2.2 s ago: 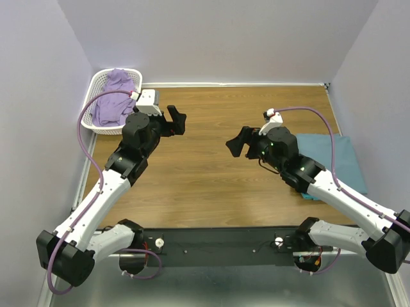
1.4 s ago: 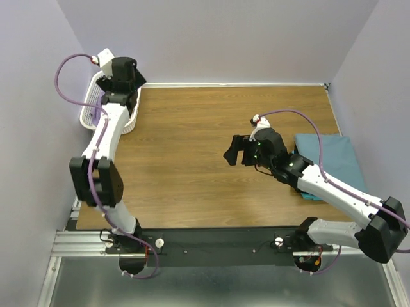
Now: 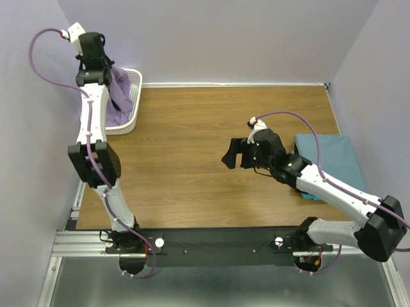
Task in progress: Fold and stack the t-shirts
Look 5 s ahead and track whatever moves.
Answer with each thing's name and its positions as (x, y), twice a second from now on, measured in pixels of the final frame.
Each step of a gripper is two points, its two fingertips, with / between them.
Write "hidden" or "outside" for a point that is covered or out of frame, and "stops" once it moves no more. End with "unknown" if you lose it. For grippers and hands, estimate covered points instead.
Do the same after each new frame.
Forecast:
purple t-shirt: (112, 95) (136, 82) (157, 82) (173, 96) (188, 102) (181, 109) (181, 109) (168, 107) (145, 98) (179, 120) (208, 140)
robot's left gripper: (99, 62)/(99, 62) (107, 3)/(107, 3) outside (180, 15)/(180, 15) (172, 28)/(172, 28) (172, 36)/(172, 36) (172, 37)/(172, 37) (162, 43)/(162, 43) (89, 10)/(89, 10) outside (230, 86)/(242, 86)
robot's right gripper: (222, 159)/(241, 156) (219, 152)/(238, 149) (221, 149)/(240, 147) (226, 144)/(246, 141) (217, 129)/(237, 124) (200, 131)/(217, 123) (198, 130)/(213, 123) (201, 121)/(201, 121) (175, 111)/(175, 111) (230, 105)/(230, 105) (276, 136)/(276, 136)

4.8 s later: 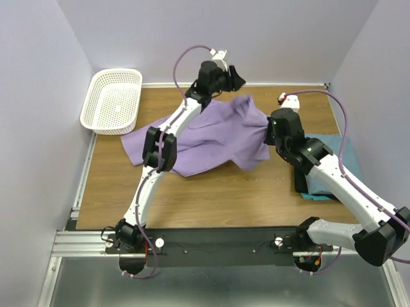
purple t-shirt: (205, 138) (215, 144) stops
robot's left gripper: (235, 76)/(244, 76) (189, 68)/(196, 64) (159, 160)/(167, 155) (154, 155)/(164, 148) (162, 139)/(162, 139) (153, 124)/(159, 119) (156, 123)/(158, 122) (153, 124)/(160, 120) (149, 127)/(158, 122) (156, 125)/(158, 124) (158, 119)/(158, 119)
robot's right gripper: (267, 130)/(267, 130) (276, 140)/(276, 140) (269, 140)/(269, 140) stops

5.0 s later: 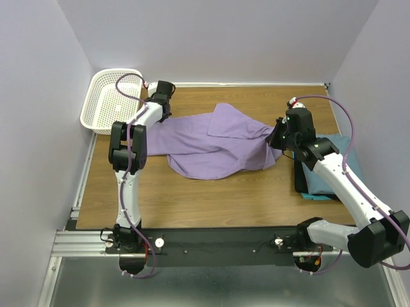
purple t-shirt: (213, 142) (202, 129) (216, 125) (224, 128) (224, 130) (224, 130) (224, 130) (224, 130) (224, 130) (224, 129) (215, 129)
robot's left gripper: (158, 118)/(158, 118) (154, 75)/(154, 75) (169, 62)/(169, 62) (173, 71)/(186, 69) (162, 113)/(167, 110) (180, 145)/(184, 142) (181, 145)/(186, 143) (178, 146)/(184, 142) (181, 145)/(186, 143) (176, 142)/(176, 142) (146, 132)/(146, 132)
robot's right gripper: (267, 139)/(267, 139) (274, 133)/(274, 133) (292, 124)/(292, 124) (296, 125)/(296, 125) (278, 137)/(278, 137) (276, 136)/(276, 136) (276, 138)/(276, 138) (276, 138)/(276, 138) (277, 138)/(277, 138) (277, 138)/(277, 138) (281, 134)/(281, 134)

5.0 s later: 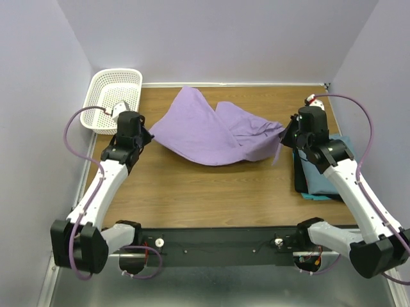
purple t-shirt: (215, 129) (220, 132) (218, 120) (211, 95) (217, 55) (218, 115) (218, 133) (217, 135) (216, 131) (215, 128) (215, 127)
robot's left gripper: (147, 133)/(147, 133) (113, 104)/(113, 104) (100, 66)/(100, 66) (129, 18)/(129, 18) (115, 12)/(115, 12) (144, 125)/(144, 125) (130, 147)/(130, 147) (132, 149)/(132, 149) (134, 138)/(134, 138) (135, 136)/(135, 136) (135, 133)/(135, 133)
robot's right gripper: (281, 134)/(281, 134) (315, 101)/(315, 101) (321, 70)/(321, 70) (281, 31)/(281, 31) (300, 23)/(300, 23) (273, 142)/(273, 142) (278, 167)/(278, 167) (276, 165)/(276, 165) (271, 141)/(271, 141) (270, 134)/(270, 134) (272, 128)/(272, 128)

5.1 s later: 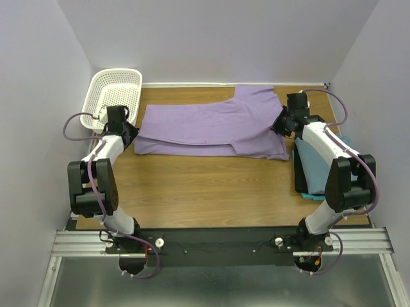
robot's left gripper: (135, 133)/(135, 133) (135, 129)/(135, 129) (136, 131)/(136, 131) (136, 130)/(136, 130) (136, 131)/(136, 131) (131, 131)/(138, 122) (141, 148)/(149, 140) (147, 145)/(156, 137) (146, 139)/(155, 131) stops
robot's right gripper: (273, 129)/(273, 129) (275, 130)/(275, 130) (272, 129)/(272, 129) (271, 124)/(271, 124) (270, 126)/(270, 126) (265, 120)/(274, 127) (263, 139)/(272, 145) (265, 146)/(273, 151) (263, 144)/(270, 149) (265, 142)/(265, 142) (258, 121)/(258, 121)

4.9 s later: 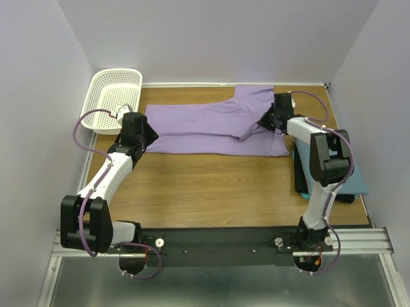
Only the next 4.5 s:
robot's left gripper: (146, 139)/(155, 132) (147, 140)/(156, 133) (147, 140)/(156, 133) (147, 140)/(156, 134) (147, 141)/(156, 134) (148, 143)/(157, 136) (138, 149)/(146, 141) (139, 155)/(145, 146) (139, 150)/(143, 144) (141, 148)/(141, 148)
robot's right gripper: (259, 122)/(259, 122) (255, 110)/(255, 111) (250, 103)/(257, 109) (246, 119)/(248, 120) (241, 113)/(244, 115) (236, 106)/(240, 108) (252, 116)/(257, 119) (260, 147)/(267, 151) (266, 147)/(275, 153) (272, 150)/(282, 157)

